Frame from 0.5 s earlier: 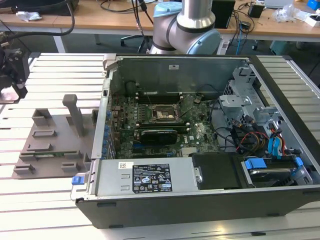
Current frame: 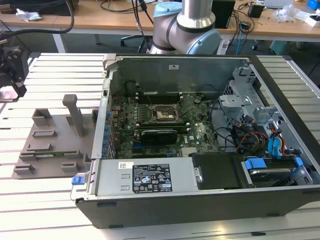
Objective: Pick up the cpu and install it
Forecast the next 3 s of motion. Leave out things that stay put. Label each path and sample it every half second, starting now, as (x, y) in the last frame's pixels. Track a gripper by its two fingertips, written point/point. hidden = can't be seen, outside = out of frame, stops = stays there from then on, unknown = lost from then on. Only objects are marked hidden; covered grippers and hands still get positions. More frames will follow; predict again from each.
square silver CPU: (7, 93) (7, 93) (6, 91) (5, 88) (3, 85) (2, 81) (1, 79)
gripper: (22, 96)/outside (22, 95)/outside (22, 95)/outside (22, 94)/outside (19, 90)/outside (16, 86)/outside (14, 81)/outside

